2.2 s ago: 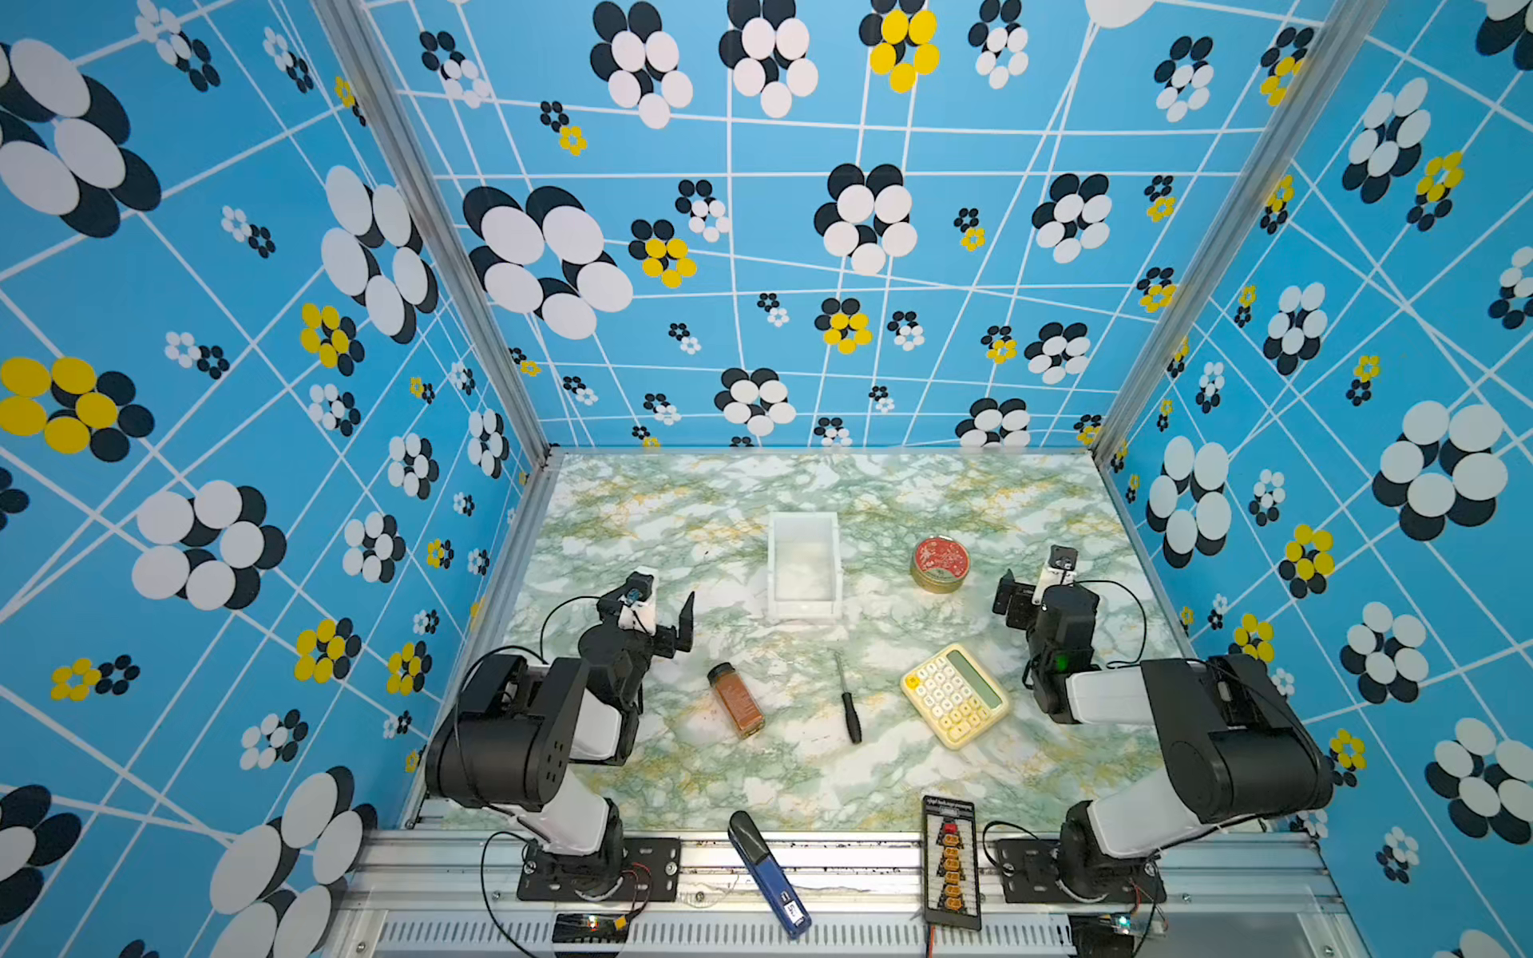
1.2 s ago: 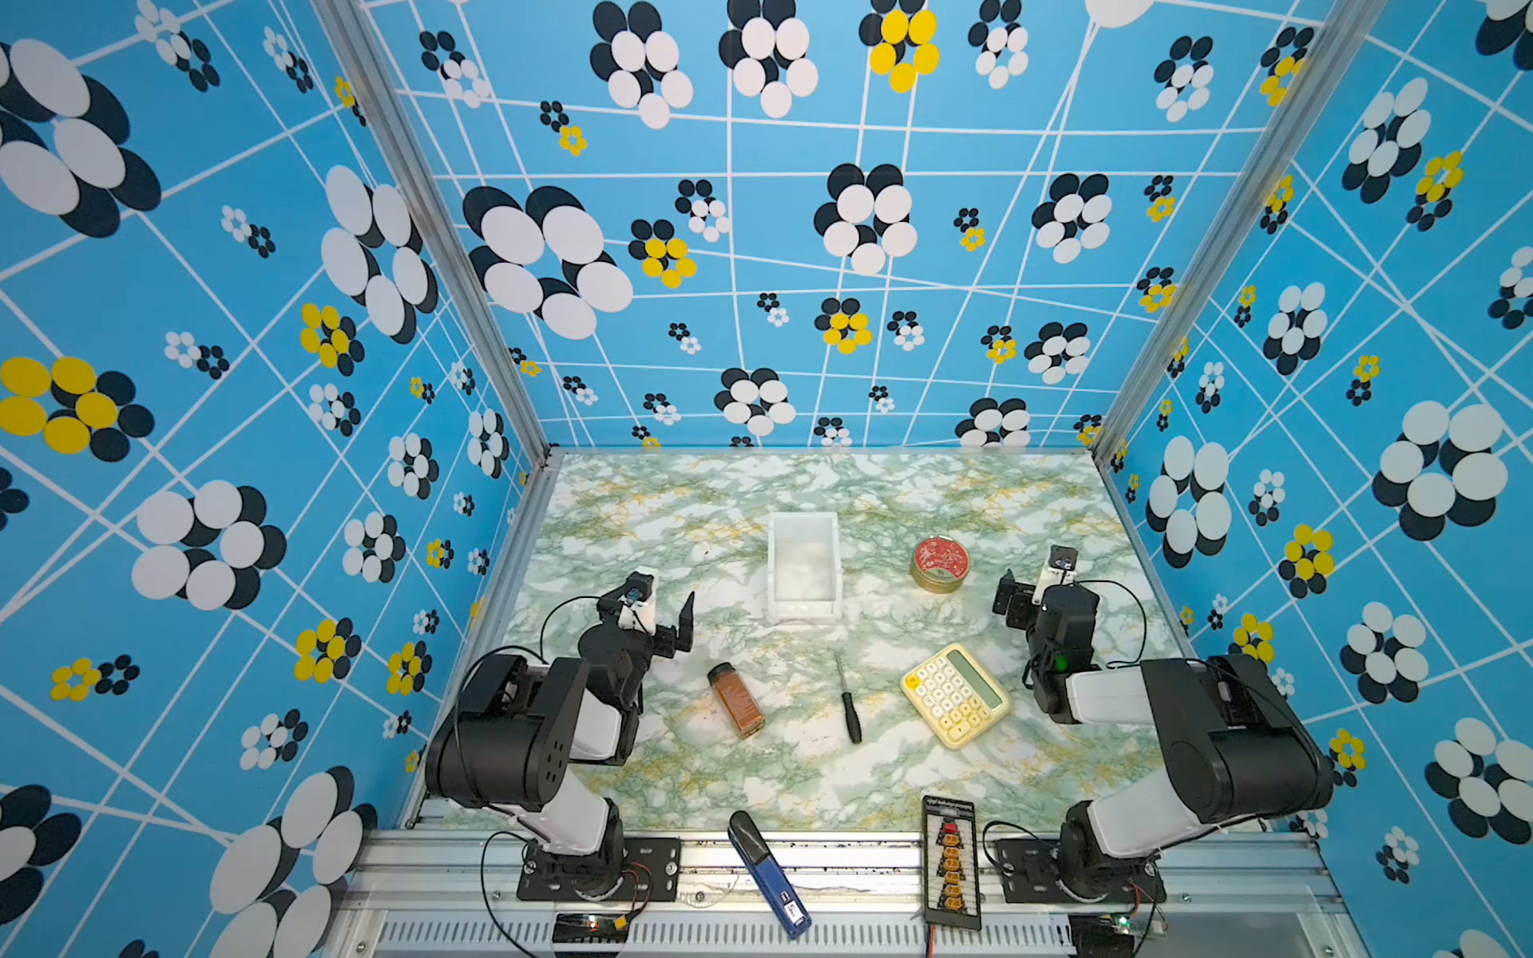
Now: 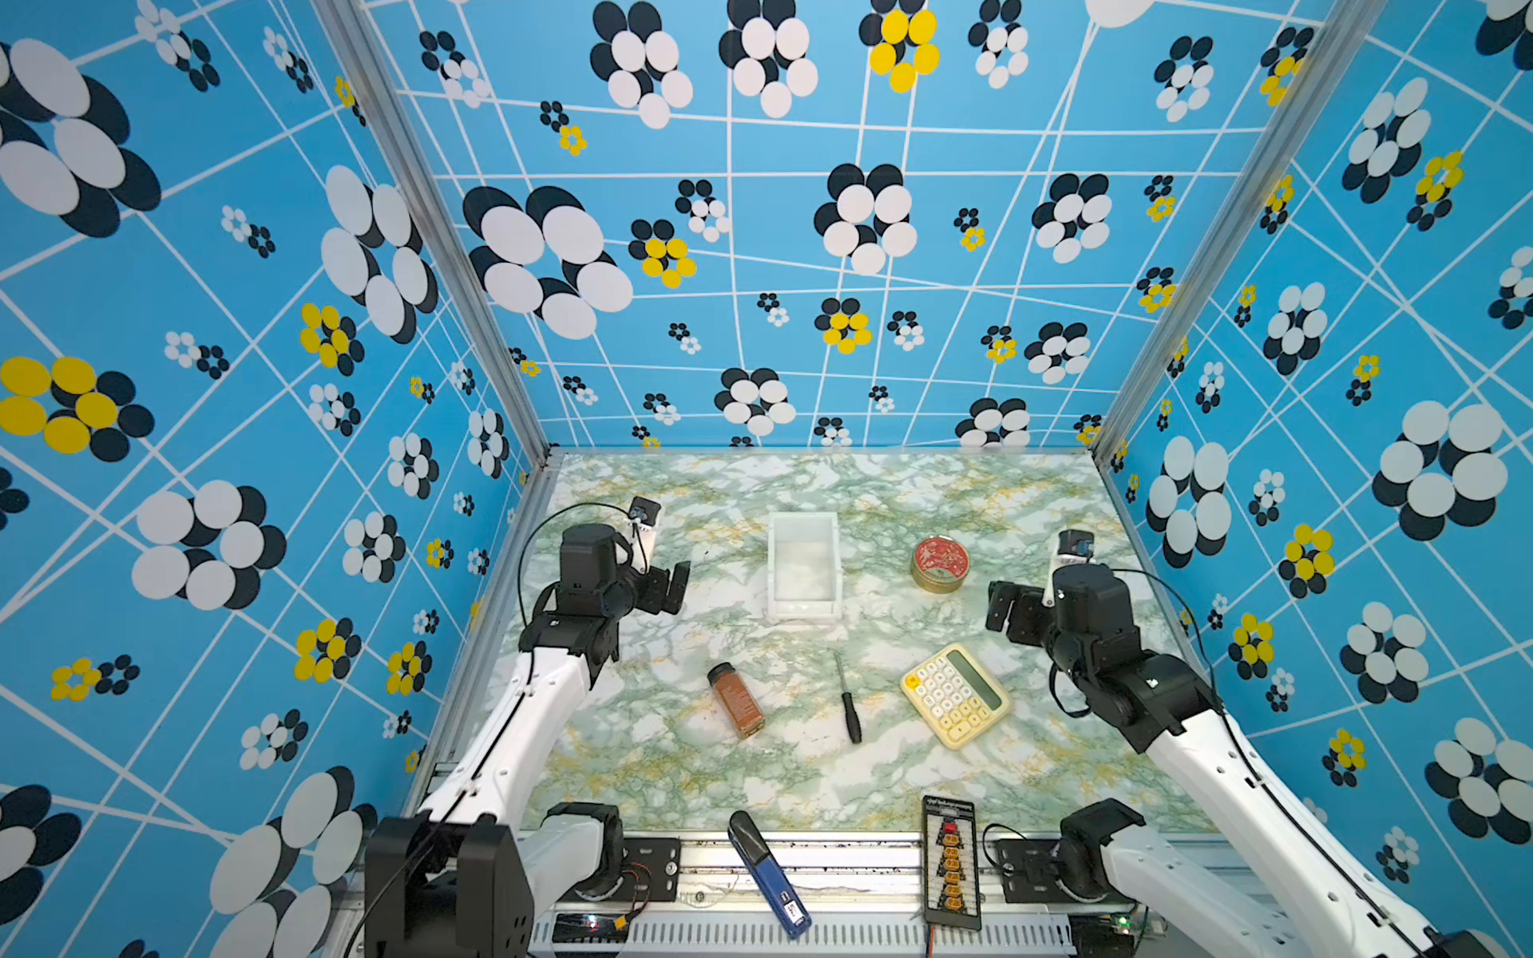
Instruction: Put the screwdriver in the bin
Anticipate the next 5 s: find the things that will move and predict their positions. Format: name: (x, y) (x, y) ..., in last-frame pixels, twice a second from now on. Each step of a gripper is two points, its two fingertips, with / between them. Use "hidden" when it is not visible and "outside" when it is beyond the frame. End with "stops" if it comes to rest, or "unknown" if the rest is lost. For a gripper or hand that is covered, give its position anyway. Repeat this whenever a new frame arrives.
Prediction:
robot's left gripper: (631, 544)/(688, 566) (632, 539)/(690, 560) (701, 573)/(748, 605) (702, 577)/(747, 612) (704, 582)/(749, 617) (707, 583)/(752, 618) (708, 583)/(752, 618) (712, 587)/(754, 625) (714, 584)/(755, 625) (705, 606)/(744, 655) (700, 614)/(738, 663)
robot's right gripper: (990, 590)/(1056, 599) (893, 688)/(937, 677) (858, 721)/(889, 712) (841, 725)/(872, 716) (839, 726)/(863, 718) (842, 725)/(862, 719) (848, 724)/(859, 721) (861, 728)/(870, 725) (858, 696)/(869, 693) (851, 625)/(861, 623) (802, 582)/(811, 579)

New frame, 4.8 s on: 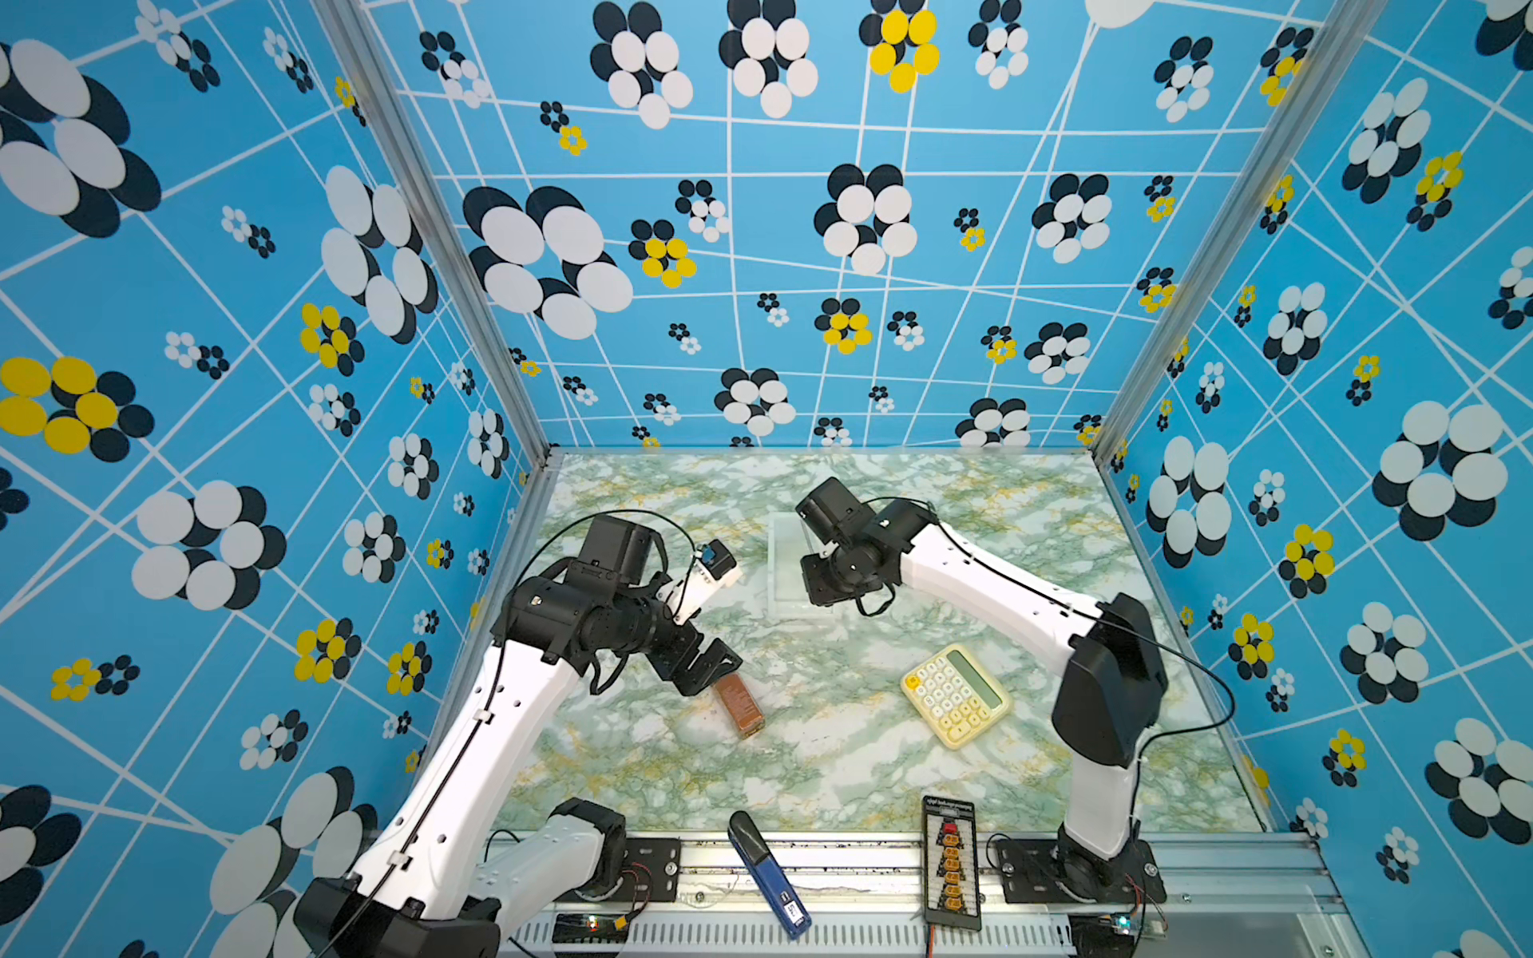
robot's left gripper: (701, 615)/(739, 664) (700, 614)/(738, 663) (703, 614)/(740, 662) (704, 613)/(742, 660) (706, 610)/(743, 657) (712, 608)/(749, 653) (716, 591)/(756, 631) (712, 577)/(756, 612) (688, 565)/(738, 584) (646, 567)/(700, 569) (615, 569)/(672, 570)
robot's right gripper: (816, 588)/(825, 586) (796, 579)/(805, 577) (800, 587)/(809, 585) (798, 591)/(810, 588) (792, 566)/(807, 562) (821, 537)/(840, 533) (888, 610)/(912, 606) (919, 634)/(956, 632) (935, 616)/(988, 614) (972, 576)/(1031, 580) (1014, 563)/(1074, 575)

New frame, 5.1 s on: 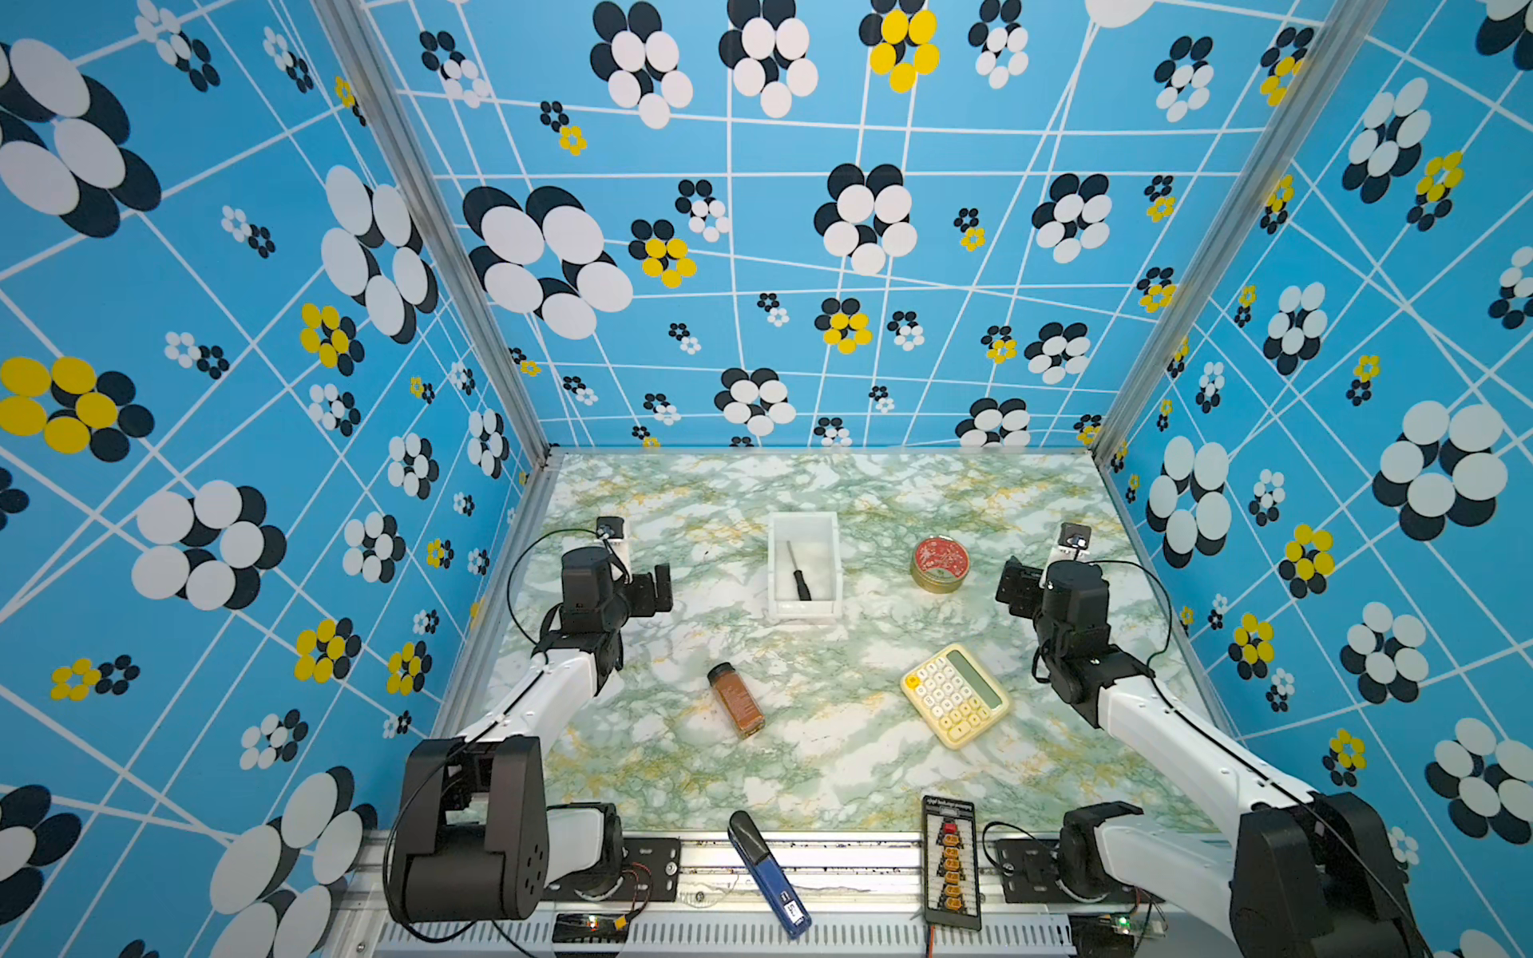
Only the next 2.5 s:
robot's right gripper: (1015, 559)/(1075, 570) (1017, 582)/(1079, 590) (1035, 598)/(1099, 611) (1037, 594)/(1099, 612) (1007, 570)/(1066, 579) (1006, 570)/(1065, 579)

